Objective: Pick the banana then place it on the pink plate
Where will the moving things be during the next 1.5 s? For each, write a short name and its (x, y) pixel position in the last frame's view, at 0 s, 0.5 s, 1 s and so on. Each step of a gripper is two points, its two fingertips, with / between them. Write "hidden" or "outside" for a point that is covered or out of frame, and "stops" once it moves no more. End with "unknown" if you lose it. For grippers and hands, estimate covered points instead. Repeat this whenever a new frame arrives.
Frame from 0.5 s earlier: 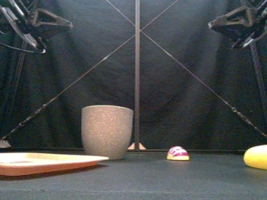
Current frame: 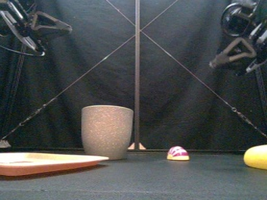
right gripper: (210, 64)/(212, 67) (256, 111)/(252, 110) (257, 124)/(253, 122) (265, 134)/(265, 129)

